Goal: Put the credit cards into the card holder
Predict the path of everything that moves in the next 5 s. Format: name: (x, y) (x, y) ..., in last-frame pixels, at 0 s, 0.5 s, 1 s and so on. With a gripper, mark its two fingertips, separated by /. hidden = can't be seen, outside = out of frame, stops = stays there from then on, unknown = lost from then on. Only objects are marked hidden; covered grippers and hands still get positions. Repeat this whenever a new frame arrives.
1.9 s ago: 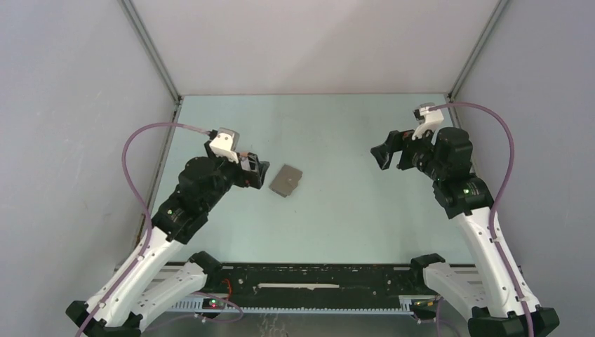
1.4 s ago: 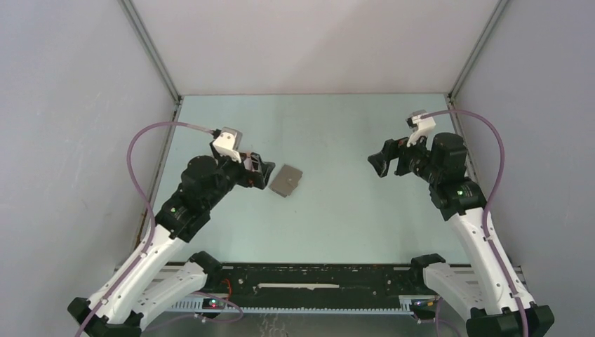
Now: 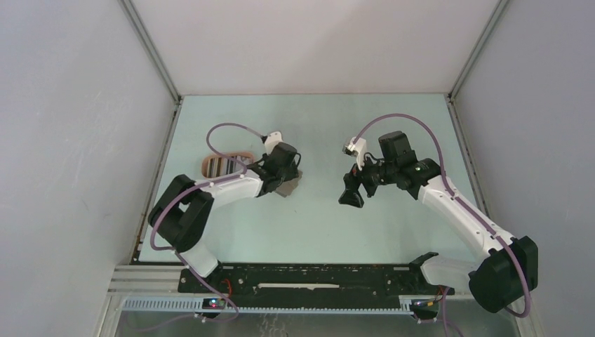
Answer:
taupe card holder with blue sleeves: (286, 181) (286, 181) (286, 181) (288, 181) (295, 186) hidden (301, 190) (299, 192) (299, 192) (299, 192) (309, 198)
robot's left gripper: (283, 172)/(294, 169) (285, 181)/(294, 177) (285, 180)/(293, 177) (290, 180)/(291, 180) (300, 180)/(302, 180) (302, 194)/(318, 196) (282, 189)/(300, 194) (270, 194)/(286, 195) (274, 192)/(288, 192) (276, 192)/(289, 193) (278, 198)/(290, 200)
robot's right gripper: (340, 200)/(349, 182) (341, 199)/(351, 181) (341, 198)/(352, 181) (343, 197)/(353, 180) (344, 194)/(355, 179) (346, 192)/(356, 180) (333, 192)/(341, 183) (303, 187)/(309, 181) (301, 195)/(308, 187) (303, 193)/(309, 187) (307, 196)/(307, 195)

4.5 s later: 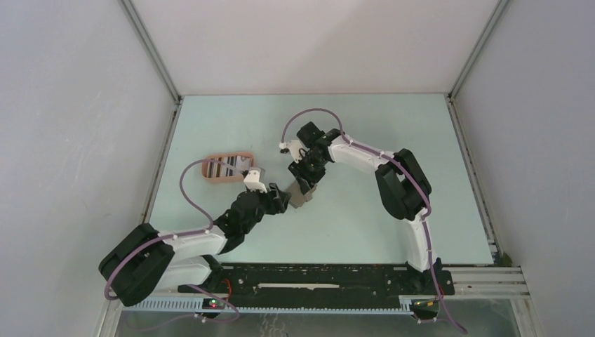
taupe card holder with blue sleeves: (299, 192) (310, 199) (320, 206) (328, 211) (330, 212) (331, 212) (331, 212) (330, 209) (328, 207) (325, 210) (322, 211)
robot's left gripper: (276, 193)/(289, 193) (278, 198)/(290, 200) (289, 202)/(301, 214) (306, 216)/(316, 236) (316, 211)/(325, 230) (327, 215)/(334, 234) (332, 216)/(336, 228) (333, 221)/(333, 221) (327, 213)/(327, 213) (315, 210)/(315, 210) (309, 208)/(309, 208)
robot's right gripper: (303, 193)/(308, 187) (307, 196)/(307, 196) (324, 202)/(324, 202) (342, 224)/(342, 223) (353, 233)/(347, 224) (354, 232)/(348, 222) (354, 233)/(348, 222) (355, 232)/(350, 221) (355, 225)/(350, 213) (344, 225)/(337, 213) (339, 227)/(333, 217)

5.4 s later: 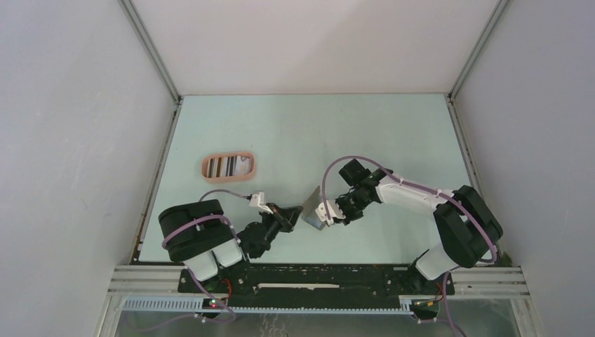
taupe card holder with blue sleeves: (318, 209) (320, 209) (322, 213) (328, 216) stops
robot's left gripper: (301, 206)/(301, 206) (296, 211)/(296, 211) (299, 216)/(299, 216) (304, 217)/(304, 217) (306, 217)/(306, 217) (306, 218)/(306, 218) (307, 218)/(307, 218) (307, 217)/(307, 217) (305, 212)/(308, 212) (316, 218)/(317, 219) (316, 218)/(317, 219)
robot's right gripper: (338, 221)/(338, 221) (353, 217)/(353, 217) (357, 221)/(355, 215) (349, 218)/(345, 206) (343, 234)/(334, 217) (341, 231)/(333, 215) (334, 219)/(329, 204) (325, 210)/(325, 203) stops

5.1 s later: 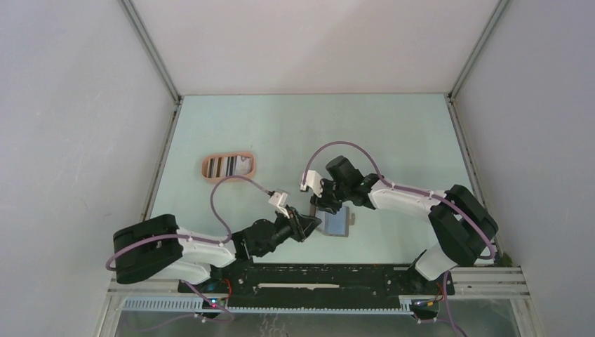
taupe card holder with blue sleeves: (330, 219) (329, 219) (328, 218) (327, 218) (326, 218) (325, 218) (322, 216) (319, 215) stops
robot's right gripper: (319, 208)/(321, 199) (316, 207)/(319, 200) (325, 196)/(326, 188) (336, 224)/(331, 207) (342, 223)/(337, 210) (344, 223)/(339, 211) (341, 222)/(337, 211) (334, 216)/(333, 209) (328, 215)/(327, 208) (328, 202)/(329, 195) (329, 205)/(332, 203)

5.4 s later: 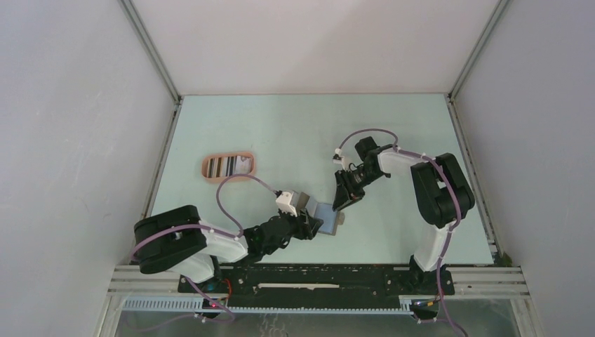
robot's left gripper: (310, 217)/(322, 220) (310, 217)/(322, 220) (310, 218)/(321, 221) (310, 219)/(322, 222) (314, 219)/(327, 223) (317, 216)/(331, 220) (314, 216)/(320, 217) (312, 214)/(321, 215) (310, 212)/(319, 214) (295, 210)/(306, 211) (285, 205)/(296, 207)
robot's right gripper: (333, 209)/(337, 208) (334, 209)/(338, 210) (332, 208)/(336, 209) (331, 206)/(334, 207) (330, 205)/(332, 207) (329, 204)/(331, 206) (329, 204)/(331, 206) (331, 205)/(334, 207) (331, 205)/(334, 207) (331, 205)/(334, 207) (335, 195)/(337, 195)

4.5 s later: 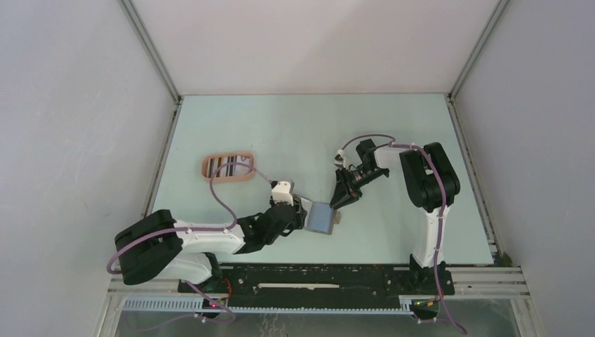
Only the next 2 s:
robot's left gripper: (294, 210)/(305, 211) (284, 205)/(295, 207) (284, 208)/(293, 209) (293, 213)/(297, 214) (304, 214)/(305, 214)
robot's right gripper: (331, 205)/(334, 207) (335, 193)/(338, 192) (321, 213)/(319, 204) (322, 217)/(321, 215) (326, 207)/(326, 204)

